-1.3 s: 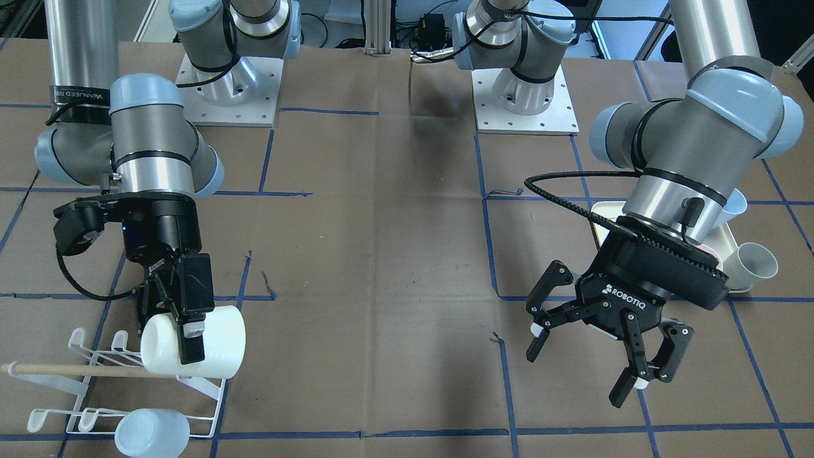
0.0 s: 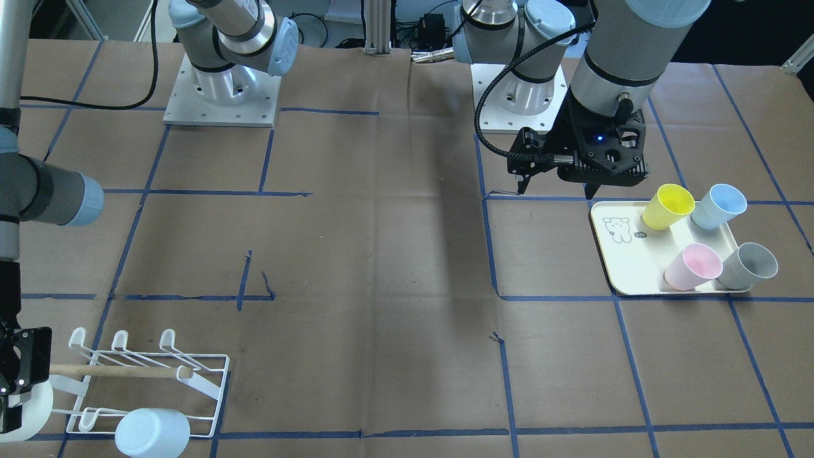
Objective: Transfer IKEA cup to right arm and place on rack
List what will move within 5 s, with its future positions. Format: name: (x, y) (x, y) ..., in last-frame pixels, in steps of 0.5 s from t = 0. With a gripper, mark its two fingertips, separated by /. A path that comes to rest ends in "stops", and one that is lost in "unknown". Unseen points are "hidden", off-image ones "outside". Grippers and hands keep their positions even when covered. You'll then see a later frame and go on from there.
white cup: (18, 412) (21, 415) (24, 418) (26, 419) (24, 417) (27, 416) (43, 416) (52, 416) stops
robot's right gripper: (4, 431)/outside outside (14, 445)/outside (27, 437)/outside (18, 435)/outside (25, 432)/outside (30, 426)/outside (1, 418)/outside (4, 374)/outside (67, 297)/outside (160, 231)/(87, 240)

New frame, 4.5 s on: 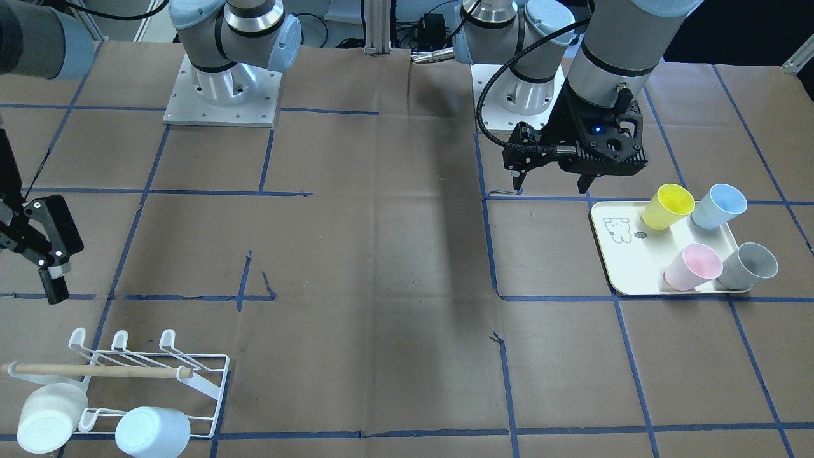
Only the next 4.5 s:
robot's right gripper: (60, 303)/outside (152, 238)/(77, 247) (197, 190)/(131, 186) (241, 186)/(179, 176) (260, 177)/(197, 175) (255, 165)/(192, 165) (256, 158)/(192, 159) stops

